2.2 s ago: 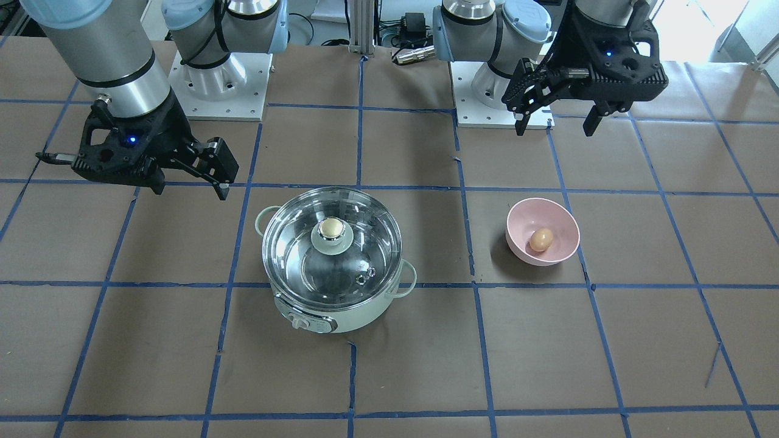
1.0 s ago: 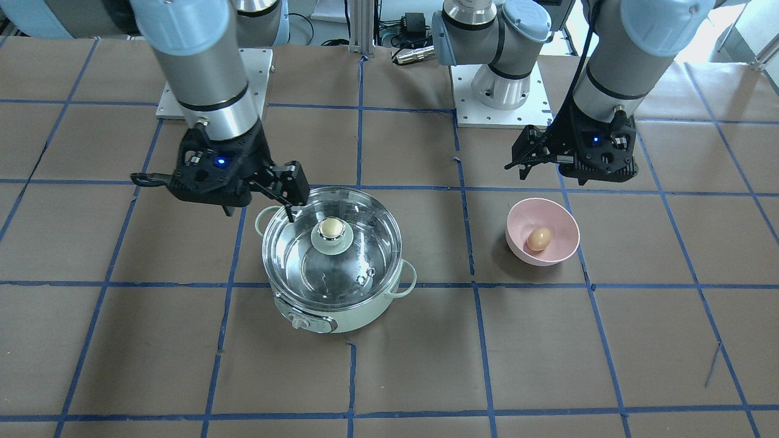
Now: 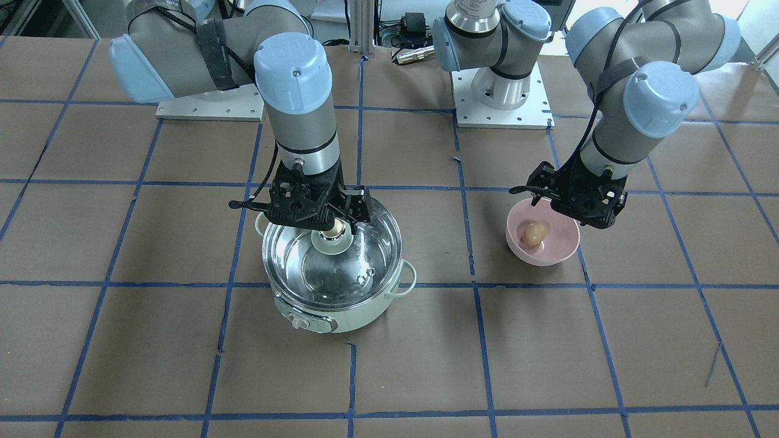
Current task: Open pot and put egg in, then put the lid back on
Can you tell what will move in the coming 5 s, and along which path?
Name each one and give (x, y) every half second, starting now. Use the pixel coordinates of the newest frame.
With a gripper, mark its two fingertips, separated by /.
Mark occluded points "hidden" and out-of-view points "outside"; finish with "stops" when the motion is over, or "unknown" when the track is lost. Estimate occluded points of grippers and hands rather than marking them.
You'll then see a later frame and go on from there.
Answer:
glass pot lid with knob: (332, 247) (332, 247) (332, 247) (329, 247) (324, 246) (273, 238) (217, 231) (178, 231) stops
robot's left gripper: (579, 221)/(535, 203) (574, 231)/(534, 210) (569, 236)/(532, 214) (567, 238)/(532, 215) (562, 243)/(528, 220) (555, 244)/(522, 220) (552, 244)/(522, 222) (550, 244)/(522, 225) (547, 243)/(523, 226) (543, 241)/(527, 230) (546, 241)/(529, 230)
robot's right gripper: (351, 233)/(302, 226) (351, 239)/(308, 234) (358, 240)/(317, 236) (350, 239)/(323, 236) (331, 232)/(303, 228) (261, 221)/(231, 217) (215, 217)/(182, 215) (191, 216)/(159, 214) (201, 216)/(169, 215) (191, 216)/(160, 215) (192, 215)/(160, 215)

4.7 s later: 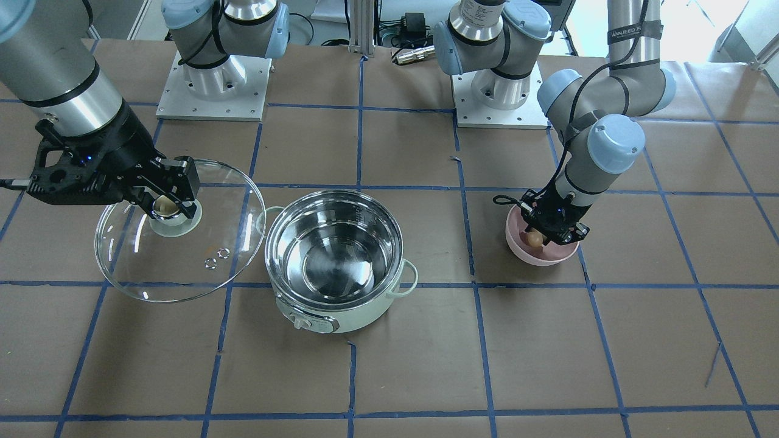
brown egg: (533, 238) (542, 238) (545, 238) (537, 238) (468, 245) (395, 253) (350, 261) (345, 276) (344, 285) (344, 288) (348, 291)
robot's left gripper: (543, 241)/(527, 230) (550, 242)/(533, 231) (571, 241)/(551, 230) (555, 241)/(531, 232) (473, 245)/(447, 237) (388, 250)/(363, 244) (360, 266)/(336, 262) (356, 281)/(333, 277) (353, 286)/(331, 282) (355, 286)/(332, 283) (360, 285)/(324, 279)

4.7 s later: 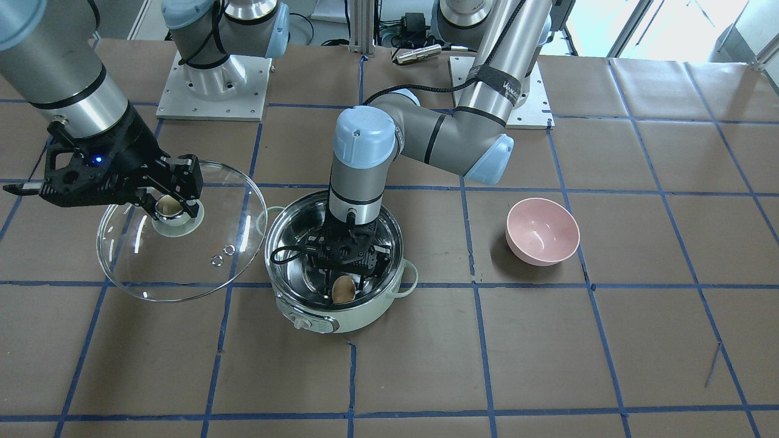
glass pot lid with knob: (183, 232) (185, 229) (200, 225) (240, 223) (285, 234) (330, 245) stops
robot's left gripper: (357, 286)/(329, 282) (361, 283)/(321, 275) (383, 261)/(337, 254) (454, 228)/(407, 226) (516, 194)/(466, 192) (545, 166)/(490, 164) stops
robot's right gripper: (194, 215)/(162, 216) (194, 214)/(162, 216) (211, 208)/(180, 209) (250, 206)/(220, 207) (303, 219)/(273, 219) (346, 233)/(318, 231) (356, 238)/(328, 236) (352, 240)/(324, 238) stops

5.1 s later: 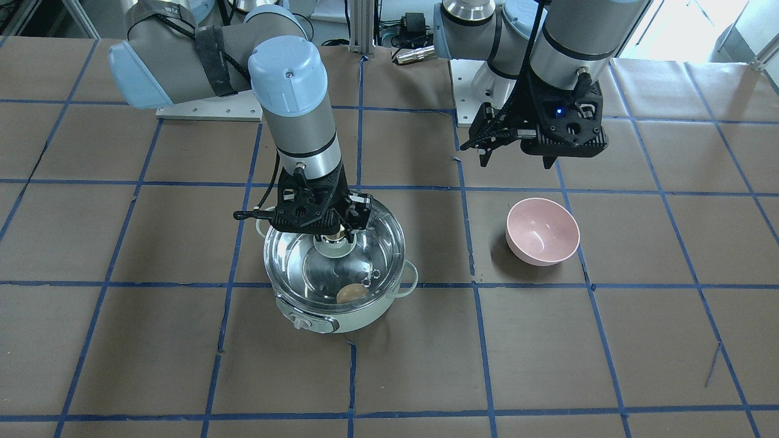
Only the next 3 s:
robot's right gripper: (349, 241)/(321, 240) (349, 242)/(319, 239) (349, 242)/(318, 240) (344, 247)/(311, 245) (325, 263)/(288, 260) (255, 235)/(204, 227) (218, 190)/(159, 181)

